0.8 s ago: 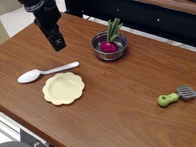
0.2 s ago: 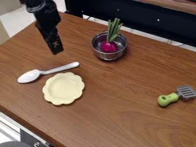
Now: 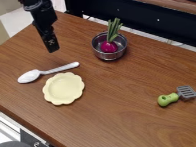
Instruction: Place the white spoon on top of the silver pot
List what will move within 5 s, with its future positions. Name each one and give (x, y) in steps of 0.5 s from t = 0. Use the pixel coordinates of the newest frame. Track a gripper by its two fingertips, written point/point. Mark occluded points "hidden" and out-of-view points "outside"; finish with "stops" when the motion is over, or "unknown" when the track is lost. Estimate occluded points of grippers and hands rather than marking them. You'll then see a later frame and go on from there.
white plastic spoon: (47, 72) (47, 72) (47, 72) (47, 72) (47, 72) (47, 72) (47, 71) (47, 71) (45, 69) (44, 65) (45, 53)
black robot gripper: (55, 51)/(52, 43) (51, 56)/(49, 48) (49, 62)/(47, 54) (48, 67)/(47, 59) (48, 73)/(46, 64) (46, 74)/(45, 65) (45, 74)/(44, 66) (43, 75)/(42, 66) (42, 74)/(42, 68) (42, 70)/(42, 66) (44, 55)/(43, 52)

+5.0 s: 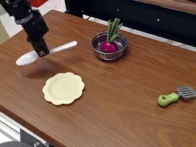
white plastic spoon: (45, 53) (53, 50) (75, 42) (98, 38) (106, 39) (107, 40) (100, 40) (104, 40) (104, 42) stops
black robot gripper: (44, 55)/(43, 52) (53, 52)/(52, 49) (74, 43)/(73, 40) (97, 39)/(96, 36) (105, 40)/(104, 37) (105, 41)/(105, 38) (100, 42)/(99, 39) (103, 42)/(103, 38) (104, 41)/(102, 36) (104, 43)/(102, 35) (105, 43)/(103, 35)

